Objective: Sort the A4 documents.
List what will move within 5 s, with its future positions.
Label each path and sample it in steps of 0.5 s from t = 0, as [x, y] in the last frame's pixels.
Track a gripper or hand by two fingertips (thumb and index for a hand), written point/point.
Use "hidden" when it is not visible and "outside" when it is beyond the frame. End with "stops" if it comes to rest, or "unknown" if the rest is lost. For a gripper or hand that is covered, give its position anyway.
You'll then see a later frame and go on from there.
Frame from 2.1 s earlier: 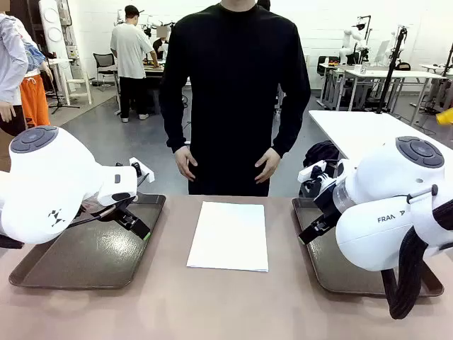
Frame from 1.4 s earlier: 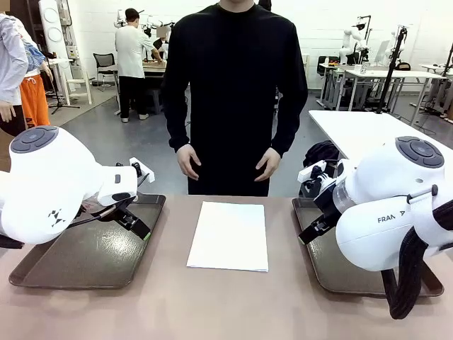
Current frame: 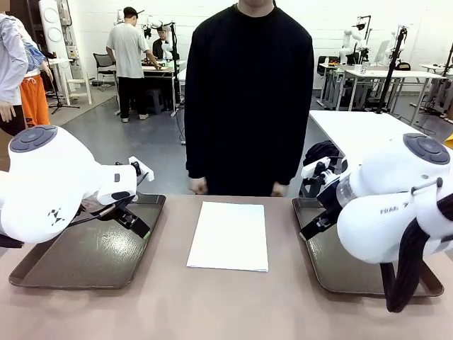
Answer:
white paper sheet: [229, 235] [229, 235] [229, 235] [229, 235] [229, 235] [229, 235] [229, 235] [228, 234] [219, 229] [217, 200] [223, 163]
hand on the left: [205, 191]/[200, 193] [195, 189]/[190, 191] [191, 190]/[186, 192] [188, 191]/[184, 193] [191, 192]/[186, 193] [195, 187]/[191, 190] [198, 177]/[192, 182] [215, 207]/[198, 209] [202, 200]/[192, 203] [194, 181]/[186, 185] [196, 159]/[188, 165]
hand on the right: [273, 195]/[276, 198] [273, 192]/[276, 194] [269, 192]/[273, 194] [264, 192]/[269, 194] [264, 193]/[268, 194] [267, 190]/[272, 191] [274, 174]/[278, 174] [269, 173]/[273, 173] [270, 176]/[275, 177] [260, 176]/[257, 177] [242, 161]/[246, 165]
robot's left gripper: [146, 235]/[124, 219] [134, 208]/[110, 196] [102, 192]/[79, 182] [91, 197]/[69, 188] [91, 195]/[70, 187] [92, 189]/[72, 182] stops
robot's right gripper: [327, 222]/[303, 237] [361, 204]/[338, 212] [384, 188]/[362, 194] [382, 188]/[362, 193] [378, 193]/[358, 197] stops

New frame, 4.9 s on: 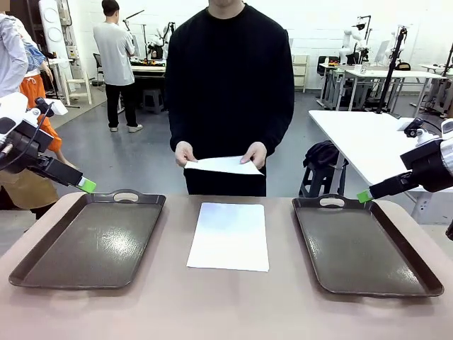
white paper sheet: [223, 165] [222, 157] [223, 149] [225, 145] [229, 146] [234, 150] [241, 154] [244, 159] [241, 158] [239, 160] [238, 161]
hand on the left: [196, 161]/[188, 166] [197, 151]/[190, 158] [198, 145]/[198, 152] [189, 156]/[194, 161] [157, 176]/[151, 184] [118, 181]/[103, 198] [123, 178]/[107, 193] [129, 178]/[113, 193] stops
hand on the right: [241, 162]/[248, 166] [243, 156]/[237, 161] [245, 148]/[236, 153] [249, 143]/[237, 150] [252, 143]/[241, 151] [255, 149]/[251, 155] [260, 151]/[268, 155] [263, 154]/[273, 158] [260, 154]/[270, 158] stops
robot's left gripper: [92, 188]/[72, 182] [92, 188]/[72, 182] [92, 188]/[72, 182] [92, 188]/[72, 182] [92, 188]/[72, 182] [92, 188]/[72, 182] [92, 188]/[72, 182] [99, 194]/[80, 191] [152, 185]/[135, 199] [193, 173]/[179, 191] [195, 161]/[183, 182]

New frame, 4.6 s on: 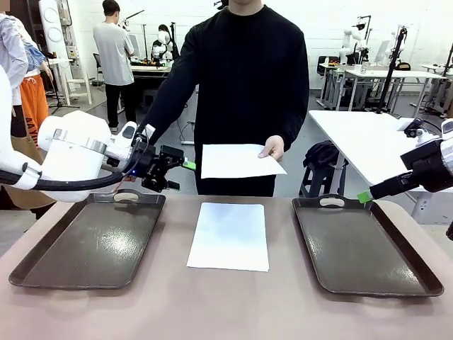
white paper sheet: [239, 161] [238, 161] [237, 161] [236, 161] [236, 163] [236, 164] [236, 165] [236, 166] [236, 166] [236, 167] [235, 171]
robot's left gripper: [194, 169]/[180, 187] [196, 159]/[185, 181] [209, 151]/[200, 173] [217, 146]/[212, 171] [218, 147]/[215, 173] [220, 151]/[217, 177] [218, 150]/[216, 177] [219, 155]/[216, 177] [217, 160]/[216, 167] stops

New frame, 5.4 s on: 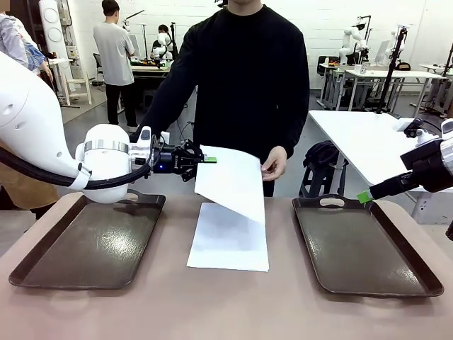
white paper sheet: [232, 179] [226, 182] [220, 184] [215, 189] [162, 196] [150, 201] [133, 213] [116, 225] [107, 235] [94, 238] [101, 241]
hand on the right: [263, 169]/[263, 177] [268, 181]/[270, 187] [273, 194]/[277, 196] stops
robot's left gripper: [216, 162]/[216, 162] [216, 162]/[216, 162] [216, 162]/[216, 162] [211, 167]/[211, 167] [166, 173]/[166, 173] [149, 176]/[149, 176] [128, 197]/[127, 197] [100, 198]/[100, 198] [101, 212]/[101, 212] [88, 217]/[88, 217] [95, 222]/[92, 224]

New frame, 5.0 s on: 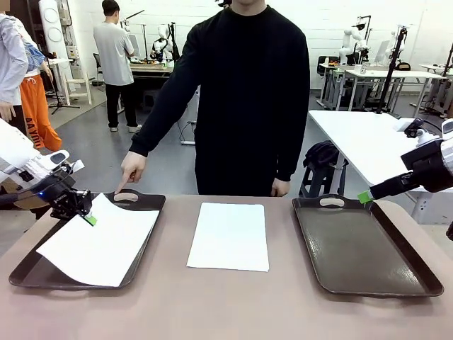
hand on the left: [130, 179]/[115, 194] [147, 178]/[136, 189] [194, 175]/[191, 177] [192, 178]/[188, 181] [196, 188]/[192, 191] stops
robot's left gripper: [95, 222]/[92, 224] [94, 214]/[79, 221] [93, 209]/[69, 219] [93, 208]/[68, 219] [94, 208]/[69, 219] [94, 208]/[69, 219] [94, 208]/[69, 219] [94, 208]/[69, 219] [100, 185]/[77, 192] [88, 129]/[80, 137] [67, 140]/[71, 145]

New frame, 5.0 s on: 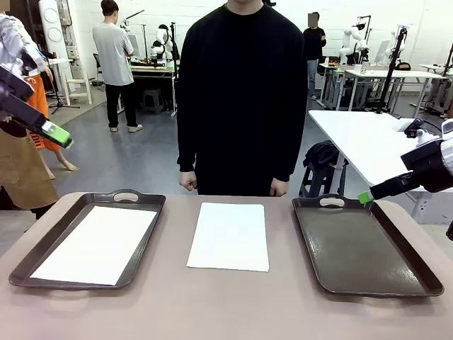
white paper sheet: [229, 236] [229, 236] [229, 236] [229, 236] [229, 236] [229, 236] [231, 230] [230, 205] [225, 181] [224, 169] [227, 164]
hand on the left: [196, 187]/[191, 190] [195, 187]/[190, 190] [195, 187]/[190, 190] [197, 188]/[191, 191] [202, 196]/[194, 199] [208, 205]/[197, 208] [208, 205]/[200, 206] [197, 186]/[199, 194] [196, 169]/[195, 177] [202, 160]/[195, 167] [207, 155]/[198, 162]
hand on the right: [271, 194]/[275, 196] [270, 194]/[275, 196] [270, 194]/[275, 196] [269, 194]/[274, 197] [263, 194]/[270, 202] [256, 195]/[266, 206] [253, 193]/[262, 207] [251, 181]/[257, 199] [247, 170]/[254, 180] [248, 164]/[256, 168] [251, 161]/[259, 166]
robot's left gripper: [67, 140]/[71, 145] [83, 166]/[77, 162] [87, 171]/[81, 167] stops

